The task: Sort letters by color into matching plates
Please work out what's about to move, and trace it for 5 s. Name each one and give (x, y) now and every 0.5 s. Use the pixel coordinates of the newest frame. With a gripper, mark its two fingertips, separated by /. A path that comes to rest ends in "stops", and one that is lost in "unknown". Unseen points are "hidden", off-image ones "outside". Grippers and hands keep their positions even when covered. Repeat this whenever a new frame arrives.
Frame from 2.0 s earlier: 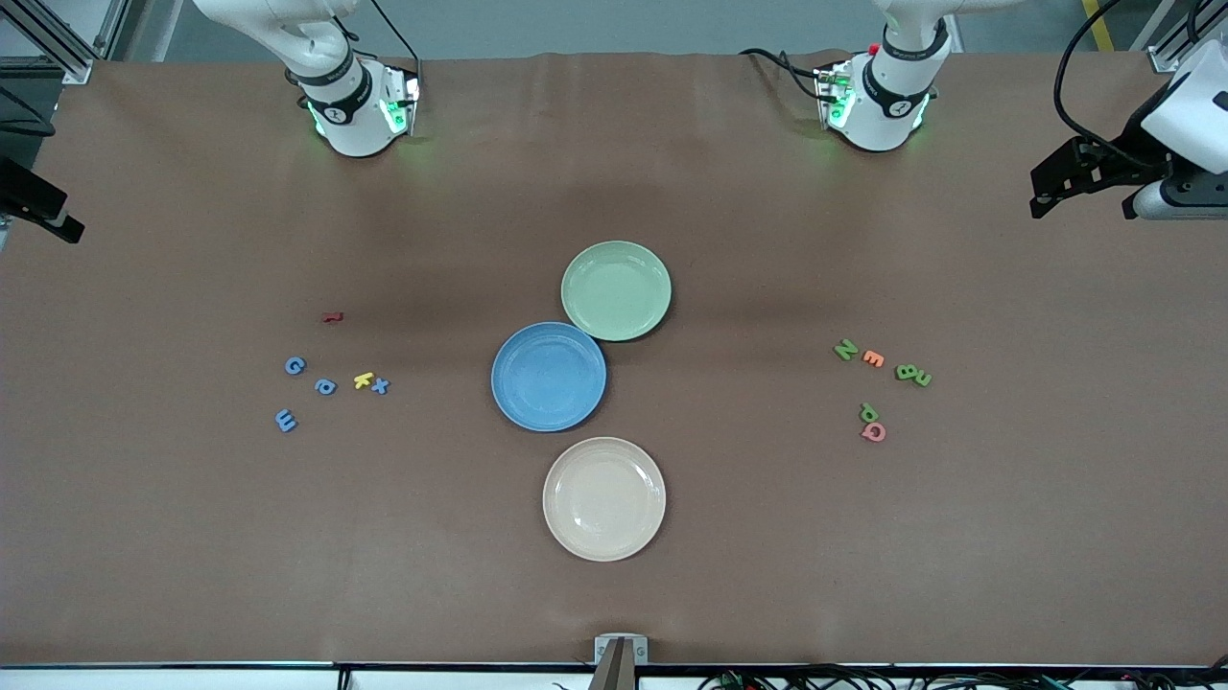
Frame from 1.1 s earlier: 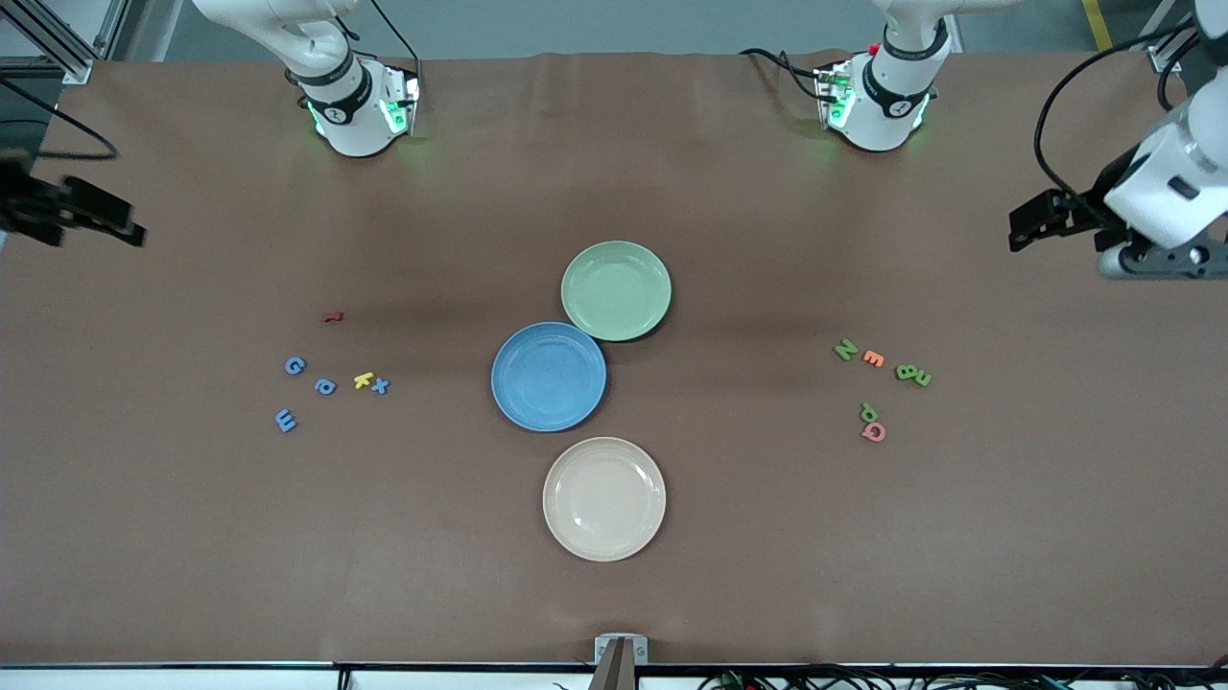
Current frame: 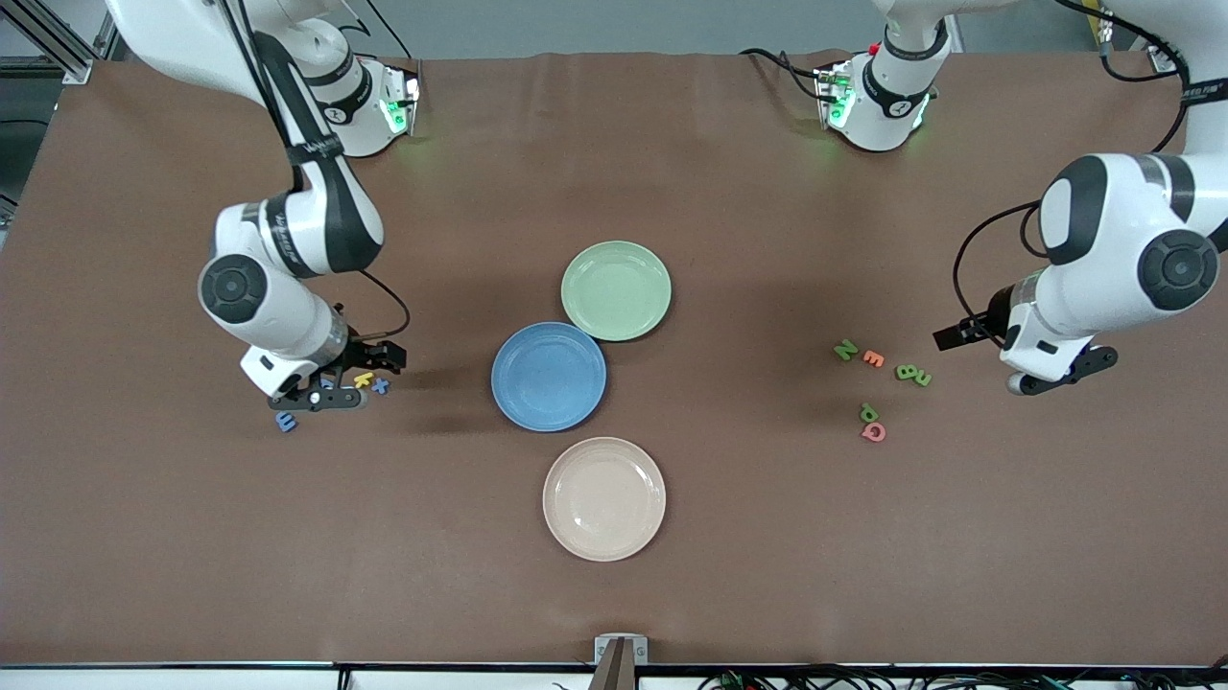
robot's left gripper: (943, 340)/(996, 319) (929, 360)/(975, 342) (917, 374)/(956, 355) (908, 379)/(943, 361) (901, 377)/(931, 360) (897, 379)/(925, 362) stops
robot's right gripper: (341, 371)/(395, 368) (352, 394)/(401, 396) (361, 392)/(407, 395) (368, 388)/(412, 392) (371, 389)/(414, 393) (377, 389)/(418, 393) (381, 390)/(415, 394) stops

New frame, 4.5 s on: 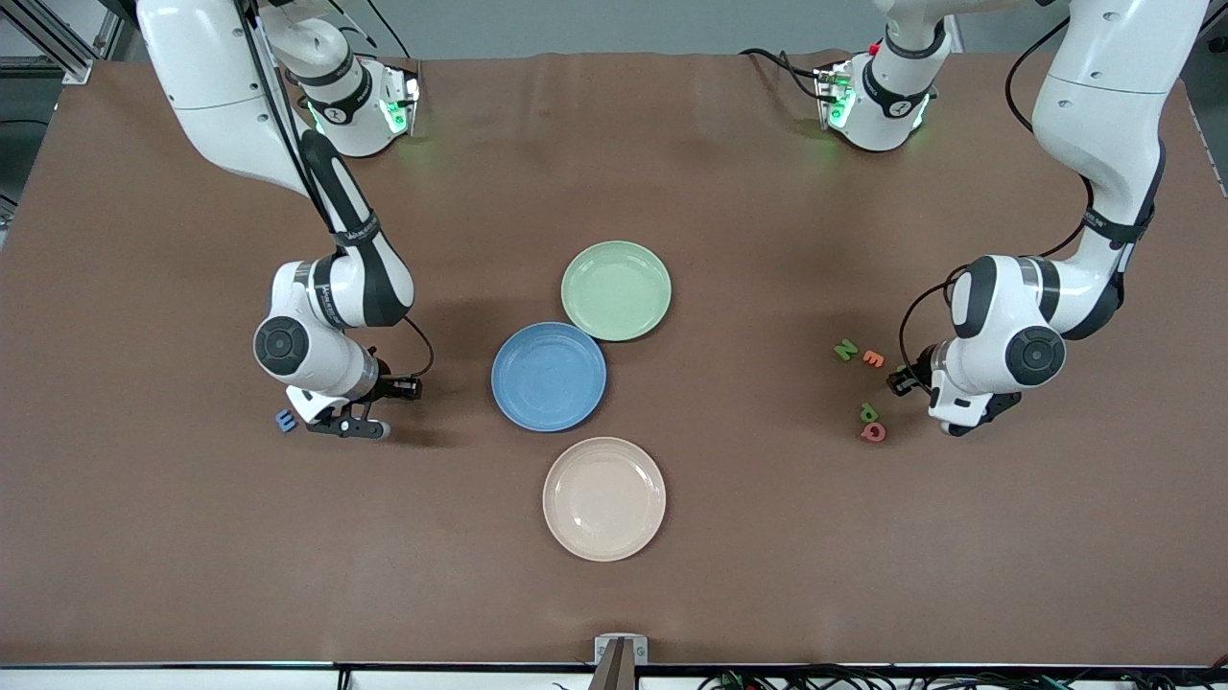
robot's left gripper: (896, 380)/(921, 364) (898, 380)/(921, 366) (899, 379)/(919, 366) (902, 379)/(918, 369) (910, 371)/(927, 361) (877, 348)/(895, 339) (804, 324)/(824, 317) (668, 290)/(684, 282) (667, 295)/(683, 285) (649, 289)/(664, 279) (631, 290)/(659, 271)
robot's right gripper: (389, 392)/(413, 394) (390, 392)/(412, 394) (384, 386)/(417, 389) (389, 383)/(413, 385) (393, 383)/(410, 384) (414, 373)/(431, 375) (496, 342)/(512, 346) (542, 347)/(558, 353) (548, 350)/(565, 356) (536, 340)/(570, 353) (439, 331)/(493, 345)

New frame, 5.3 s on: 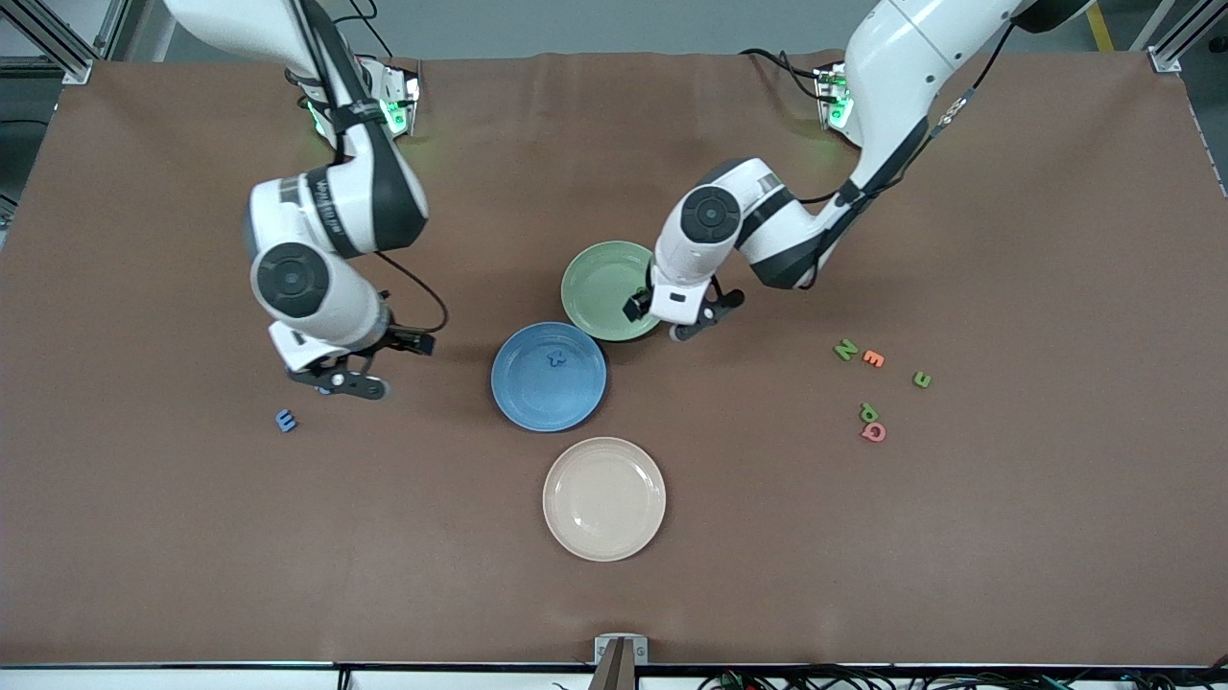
robot's left gripper: (638, 314)/(679, 289) (736, 372)/(780, 350) (847, 382)/(890, 354) (857, 365)/(891, 333) (841, 354)/(869, 325) (836, 349)/(861, 325) (840, 354)/(864, 331) (837, 358)/(857, 337) (839, 355)/(851, 344) (835, 358)/(847, 346) (773, 334)/(785, 322)
robot's right gripper: (364, 335)/(420, 348) (260, 348)/(316, 356) (246, 377)/(300, 380) (267, 392)/(317, 394) (287, 392)/(331, 392) (298, 391)/(333, 391) (306, 390)/(340, 389) (311, 389)/(338, 389) (314, 390)/(333, 389) (324, 387)/(343, 386) (367, 377)/(388, 377)

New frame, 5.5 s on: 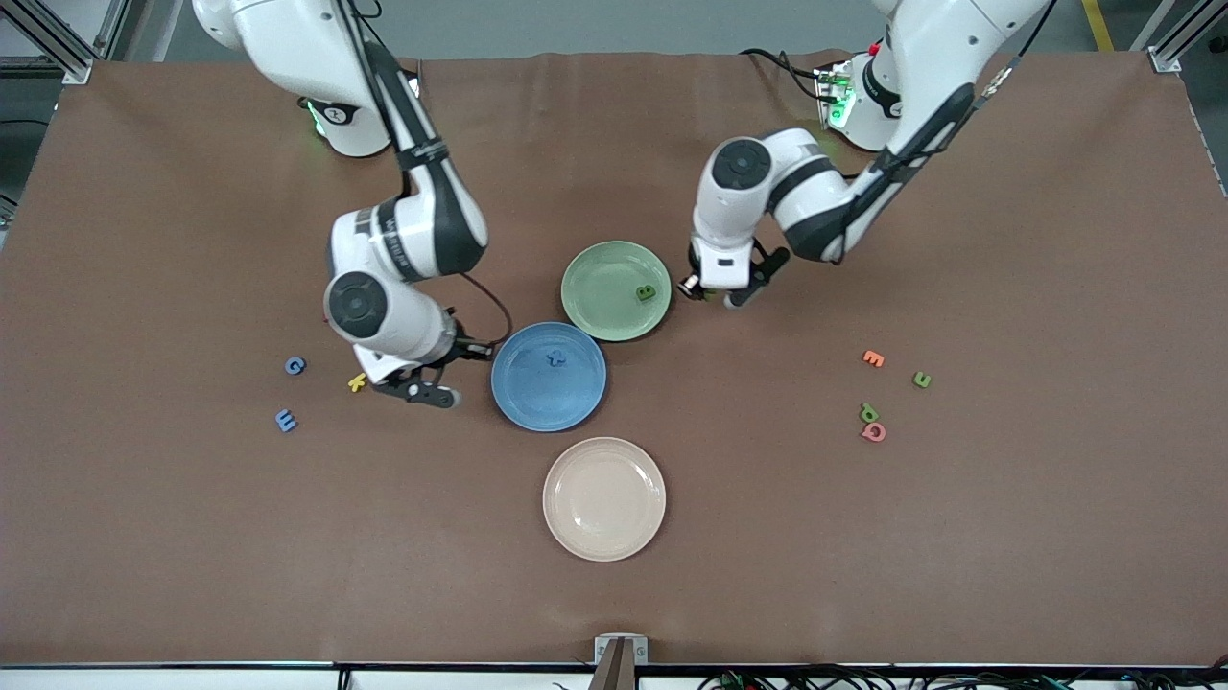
robot's left gripper: (696, 295)/(708, 283) (655, 270)/(667, 259) (625, 253)/(639, 241) (629, 285)/(659, 253) (696, 336)/(731, 305) (779, 373)/(824, 350) (859, 388)/(909, 376) (882, 392)/(927, 378) (875, 394)/(916, 375) (857, 393)/(894, 372) (855, 397)/(889, 378)
robot's right gripper: (463, 349)/(483, 354) (523, 349)/(543, 357) (549, 368)/(568, 375) (562, 372)/(581, 379) (555, 367)/(593, 380) (494, 329)/(546, 346) (356, 315)/(412, 324) (269, 332)/(323, 336) (209, 372)/(265, 370) (228, 402)/(280, 397) (247, 422)/(293, 415)

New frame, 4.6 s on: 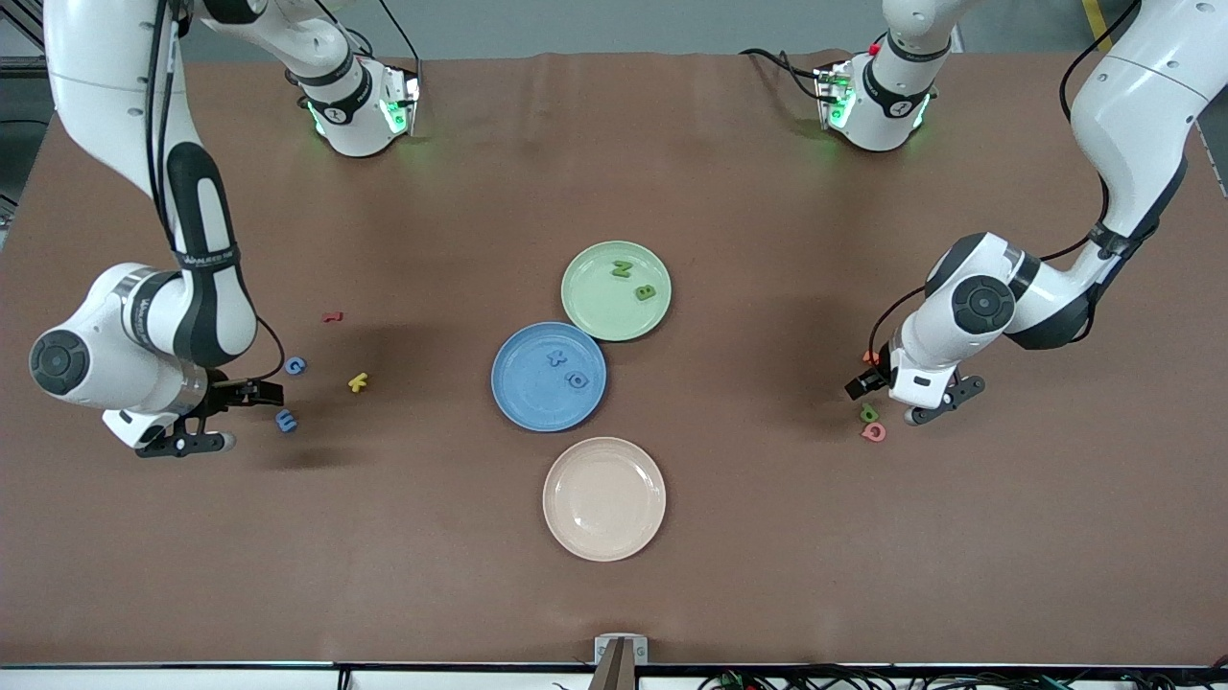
robot's left gripper: (856, 393)/(893, 372) (855, 399)/(889, 379) (858, 410)/(888, 391) (843, 418)/(874, 401) (847, 421)/(877, 403) (856, 422)/(878, 409) (861, 420)/(873, 413) (824, 394)/(836, 386) (768, 363)/(780, 354) (704, 324)/(715, 315) (664, 304)/(673, 295)
robot's right gripper: (228, 406)/(279, 401) (252, 422)/(297, 416) (263, 424)/(301, 417) (268, 423)/(302, 416) (273, 423)/(299, 418) (275, 425)/(292, 422) (282, 427)/(296, 424) (306, 422)/(320, 419) (403, 390)/(417, 391) (505, 360)/(519, 363) (518, 360)/(531, 364)

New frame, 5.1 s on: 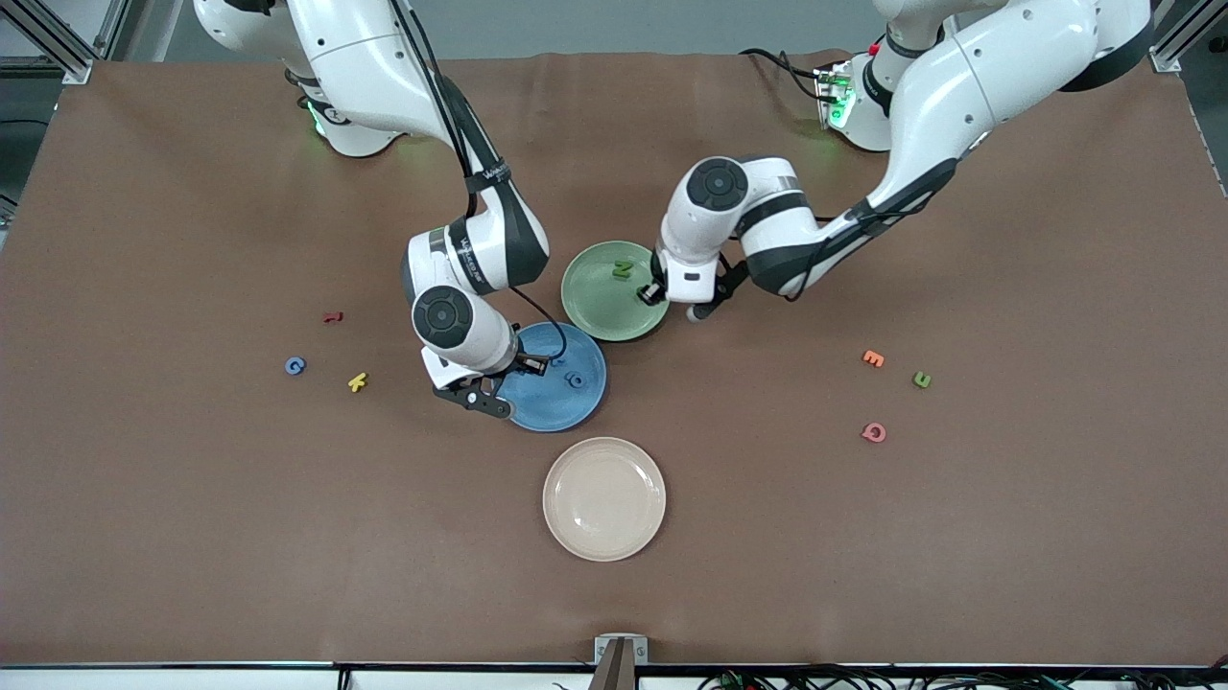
robot's left gripper: (654, 298)/(664, 289) (624, 282)/(637, 269) (630, 314)/(658, 280) (744, 384)/(776, 348) (859, 407)/(895, 373) (916, 408)/(946, 371) (934, 401)/(961, 366) (927, 394)/(951, 362) (920, 390)/(942, 363) (920, 388)/(939, 364) (918, 387)/(929, 373)
robot's right gripper: (515, 362)/(529, 366) (513, 365)/(527, 370) (514, 366)/(527, 371) (499, 348)/(536, 360) (399, 324)/(453, 338) (287, 345)/(341, 348) (223, 375)/(277, 371) (234, 384)/(286, 379) (252, 380)/(301, 374) (270, 371)/(316, 366) (278, 371)/(314, 366)

